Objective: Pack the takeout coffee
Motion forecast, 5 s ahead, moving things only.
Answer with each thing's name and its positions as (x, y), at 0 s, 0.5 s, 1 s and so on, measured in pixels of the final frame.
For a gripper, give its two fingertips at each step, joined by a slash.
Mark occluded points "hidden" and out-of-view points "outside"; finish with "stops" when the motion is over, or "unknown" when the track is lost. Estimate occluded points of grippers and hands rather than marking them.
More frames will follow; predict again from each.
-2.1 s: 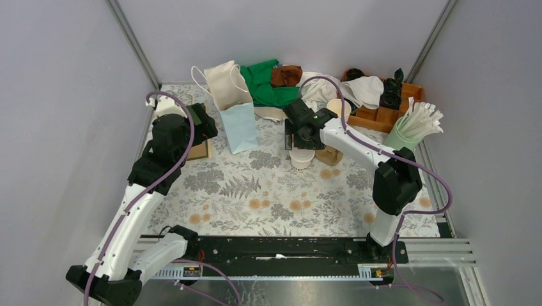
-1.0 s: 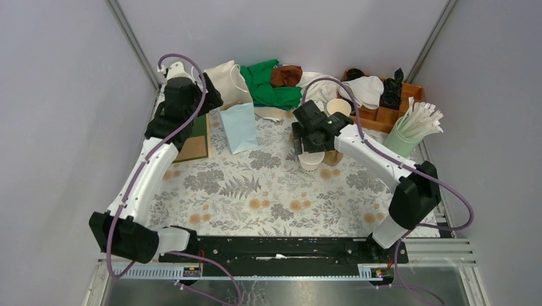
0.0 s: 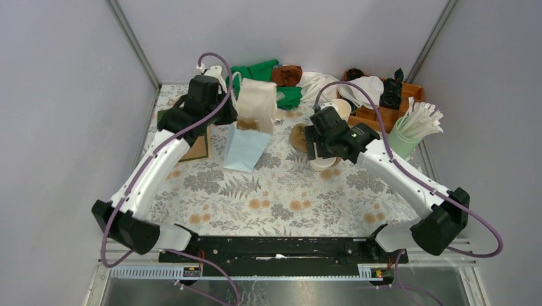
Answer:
light blue paper bag: (251, 124) (262, 159) (267, 171) (271, 173) (268, 169) (266, 158) (270, 155) (273, 152) (267, 157) (272, 169) (273, 168)
white lidded coffee cup: (322, 159) (330, 169) (335, 176) stops
brown cardboard cup tray: (247, 128) (263, 167) (263, 180) (266, 183) (264, 181) (261, 162) (267, 161) (273, 160) (265, 163) stops
robot's left gripper: (235, 113)/(235, 113) (244, 148)/(244, 148) (251, 168)/(251, 168) (251, 164)/(251, 164) (250, 153)/(250, 153) (252, 147)/(252, 147) (261, 154)/(261, 154) (263, 140)/(263, 140) (257, 138)/(257, 138) (260, 159)/(260, 159) (260, 162)/(260, 162)
robot's right gripper: (312, 153)/(334, 149) (321, 168)/(343, 164) (325, 176)/(349, 173) (324, 169)/(349, 166) (325, 140)/(343, 137) (293, 133)/(307, 128) (299, 153)/(309, 149) (301, 141)/(323, 134) (299, 154)/(320, 147) (302, 176)/(322, 168) (301, 166)/(322, 157)

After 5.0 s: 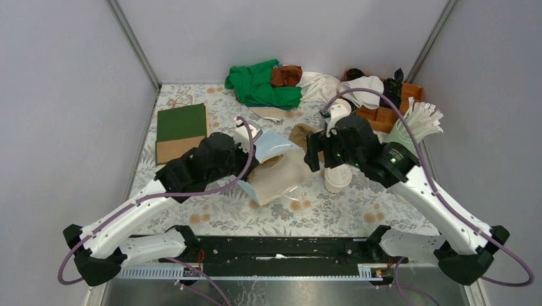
white lidded coffee cup: (337, 178) (337, 178) (337, 178) (337, 178) (339, 173) (340, 139) (326, 122) (292, 134) (302, 143) (298, 136) (294, 133)
brown cardboard cup tray: (266, 165) (262, 173) (270, 186) (271, 186) (272, 186) (274, 183) (282, 179) (276, 171) (280, 172) (275, 166) hidden
robot's left gripper: (258, 162)/(258, 162) (254, 157)/(254, 157) (254, 160)/(254, 160) (256, 161)/(256, 161) (257, 161)/(257, 161) (263, 156)/(263, 156) (265, 150)/(265, 150) (267, 146)/(267, 146) (267, 145)/(270, 146) (240, 127)/(263, 126) (229, 159)/(251, 148)
robot's right gripper: (305, 159)/(328, 150) (330, 162)/(356, 162) (327, 171)/(353, 171) (326, 172)/(349, 172) (328, 169)/(352, 169) (335, 132)/(361, 132) (327, 117)/(350, 114) (292, 133)/(313, 126) (300, 141)/(322, 132) (288, 134)/(309, 126) (283, 129)/(304, 121)

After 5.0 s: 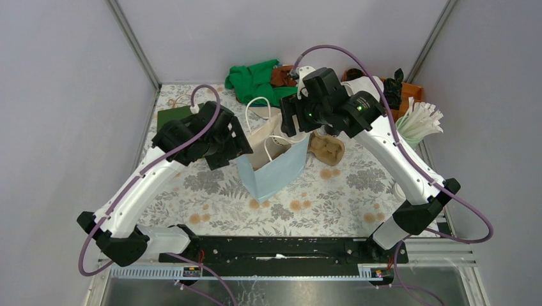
light blue paper bag: (272, 160) (279, 159) (287, 159) (292, 161) (292, 161) (292, 159) (290, 150) (292, 146) (284, 158) (279, 169) (279, 171)
white lidded coffee cup: (294, 133) (290, 137) (292, 142) (299, 146) (299, 144) (302, 143) (305, 143) (301, 148) (292, 155) (288, 164) (285, 162)
brown cardboard cup tray: hidden hidden hidden hidden hidden hidden (293, 158) (291, 156) (284, 166) (279, 174) (279, 176)
robot's left gripper: (229, 162)/(251, 151) (245, 152)/(245, 152) (260, 140)/(260, 140) (261, 115)/(279, 122) (240, 138)/(263, 128) (250, 157)/(267, 139) (261, 148)/(261, 148) (263, 136)/(263, 136) (256, 149)/(257, 149) (246, 142)/(254, 140) (243, 140)/(253, 136)
robot's right gripper: (283, 128)/(304, 120) (282, 128)/(303, 119) (284, 143)/(305, 133) (291, 143)/(313, 134) (292, 139)/(314, 130) (293, 140)/(315, 131) (299, 138)/(321, 130) (295, 145)/(316, 135) (280, 158)/(300, 144) (279, 167)/(298, 151) (276, 160)/(296, 145)

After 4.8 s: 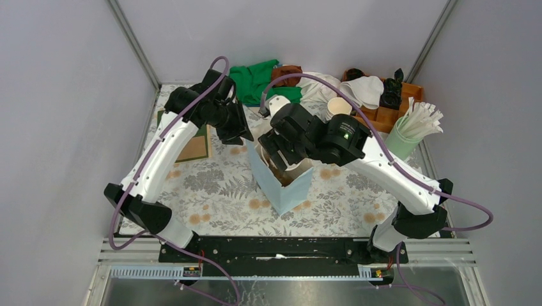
light blue paper bag: (279, 171) (279, 170) (279, 168) (281, 167) (280, 169) (272, 175) (269, 181) (264, 181) stops
white lidded coffee cup: (285, 160) (285, 163) (285, 160) (289, 160) (287, 160) (276, 164) (274, 168) (265, 170) (261, 179) (262, 184) (261, 183)
brown cardboard cup tray: (279, 176) (280, 176) (280, 176) (282, 176) (280, 177) (270, 182) (268, 187) (262, 188) stops
robot's left gripper: (243, 142)/(252, 139) (240, 146)/(249, 141) (255, 131)/(261, 128) (260, 134)/(264, 132) (270, 140)/(275, 138) (263, 141)/(263, 141) (256, 154)/(256, 154) (239, 164)/(239, 164) (224, 165)/(224, 165) (217, 166)/(217, 166) (221, 166)/(221, 166)
robot's right gripper: (276, 159)/(296, 143) (275, 159)/(294, 146) (274, 159)/(294, 147) (281, 158)/(301, 148) (280, 158)/(300, 148) (268, 160)/(288, 148) (265, 165)/(285, 155) (254, 162)/(276, 155) (249, 173)/(272, 167) (251, 180)/(273, 174) (248, 178)/(271, 174)

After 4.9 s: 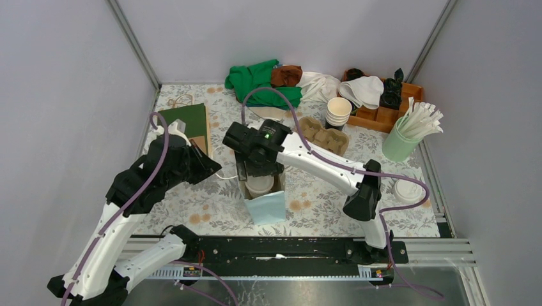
light blue paper bag: (262, 185) (279, 180) (293, 173) (293, 169) (298, 170) (300, 170) (299, 169) (298, 166) (299, 164) (299, 160) (299, 157)
white lidded coffee cup: (259, 184) (278, 177) (287, 159) (292, 164) (295, 168) (296, 169) (297, 169) (302, 168) (301, 174) stops
brown cardboard cup tray: (261, 192) (279, 186) (289, 175) (292, 177) (296, 179) (297, 180) (297, 178) (298, 174) (299, 173) (299, 170) (295, 167)
robot's left gripper: (220, 165)/(220, 165) (238, 165)/(238, 165) (252, 156)/(261, 152) (237, 102)/(249, 99) (262, 99)/(272, 105) (285, 110)/(289, 116) (289, 117)/(290, 119) (281, 118)/(281, 118) (271, 124)/(271, 124) (273, 121)/(273, 121) (276, 125)/(276, 125)
robot's right gripper: (248, 179)/(271, 174) (268, 172)/(290, 169) (276, 153)/(297, 148) (279, 157)/(301, 153) (285, 163)/(306, 158) (283, 162)/(304, 156) (286, 163)/(307, 157) (290, 165)/(311, 159) (289, 169)/(309, 158) (287, 176)/(305, 163) (292, 179)/(309, 166)

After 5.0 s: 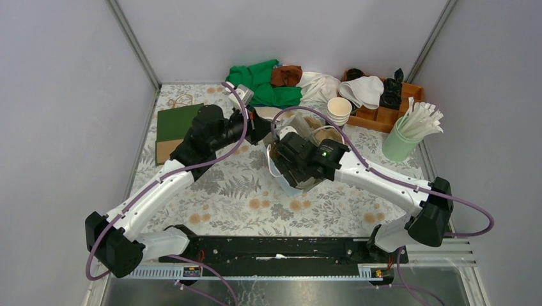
light blue paper bag: (299, 157) (296, 157) (293, 159) (292, 164) (293, 164) (295, 165) (296, 167) (298, 168) (296, 165) (292, 161) (274, 149)
white lidded coffee cup: (299, 173) (296, 169) (293, 166) (292, 166) (293, 165) (295, 165) (297, 164) (300, 163) (302, 147) (305, 119) (340, 124)
brown cardboard cup tray: (296, 167) (292, 165) (290, 163) hidden hidden hidden hidden hidden hidden (290, 165) (272, 155)
robot's left gripper: (276, 125)/(276, 125) (275, 128)/(275, 128) (272, 128)/(272, 128) (265, 123)/(265, 123) (266, 123)/(266, 123) (266, 124)/(266, 124) (267, 124)/(267, 124) (271, 126)/(271, 126) (271, 126)/(271, 126) (264, 120)/(264, 120) (242, 112)/(242, 112)
robot's right gripper: (292, 179)/(309, 166) (290, 178)/(307, 165) (286, 175)/(303, 163) (285, 178)/(302, 167) (285, 179)/(303, 168) (285, 178)/(303, 168) (287, 171)/(305, 160) (287, 159)/(306, 149) (289, 157)/(308, 147) (295, 110)/(319, 100) (336, 113)/(364, 107)

